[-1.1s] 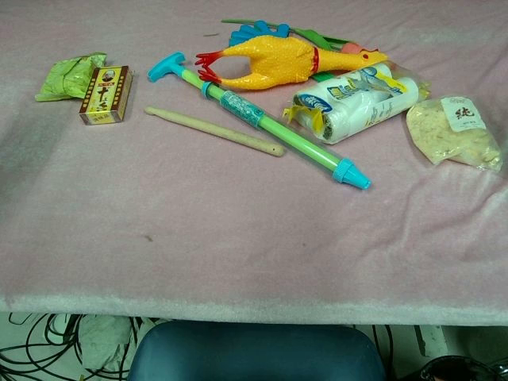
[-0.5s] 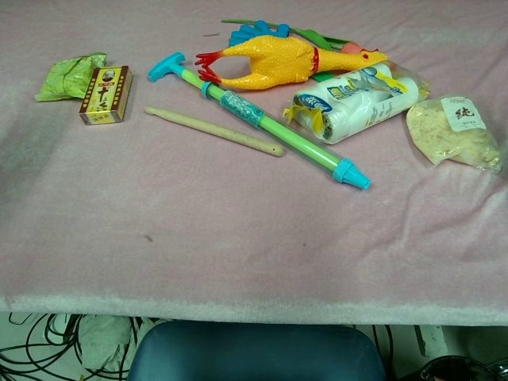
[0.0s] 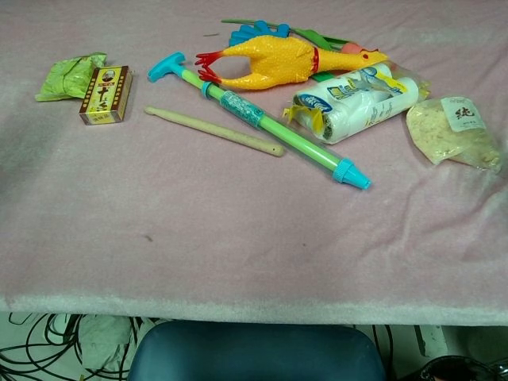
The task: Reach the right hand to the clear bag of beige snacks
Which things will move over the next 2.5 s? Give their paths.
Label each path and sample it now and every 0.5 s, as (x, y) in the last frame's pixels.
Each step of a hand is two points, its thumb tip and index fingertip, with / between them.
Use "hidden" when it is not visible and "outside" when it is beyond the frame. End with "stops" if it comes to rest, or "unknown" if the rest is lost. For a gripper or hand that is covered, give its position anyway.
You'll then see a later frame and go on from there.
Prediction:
clear bag of beige snacks: (452, 133) (452, 133) (452, 133) (450, 131) (453, 109) (505, 41)
robot hand: outside outside (460, 163)/(428, 79) (452, 161)/(427, 97) (445, 148)/(423, 98) outside

